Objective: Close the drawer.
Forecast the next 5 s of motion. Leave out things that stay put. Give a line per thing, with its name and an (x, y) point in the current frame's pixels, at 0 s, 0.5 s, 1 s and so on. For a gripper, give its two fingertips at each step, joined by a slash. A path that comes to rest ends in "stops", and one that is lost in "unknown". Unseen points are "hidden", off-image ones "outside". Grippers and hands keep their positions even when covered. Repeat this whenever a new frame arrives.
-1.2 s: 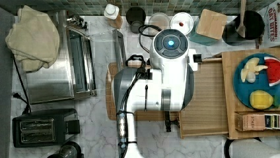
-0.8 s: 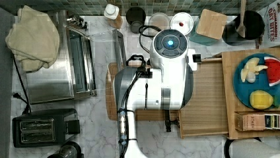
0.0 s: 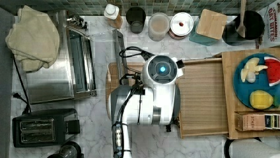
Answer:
wooden drawer with black handle: (203, 98) (203, 98) (203, 98) (203, 98) (208, 97) (215, 97) (231, 96) (245, 95) (247, 95) (249, 95) (249, 95)
gripper: (151, 82)/(148, 81) (149, 91)/(146, 91) (154, 95)/(150, 95) (156, 94)/(152, 94) (162, 94)/(159, 94) (169, 94)/(166, 95) (192, 92)/(189, 93) (210, 92)/(207, 93) (214, 101)/(210, 102) stops

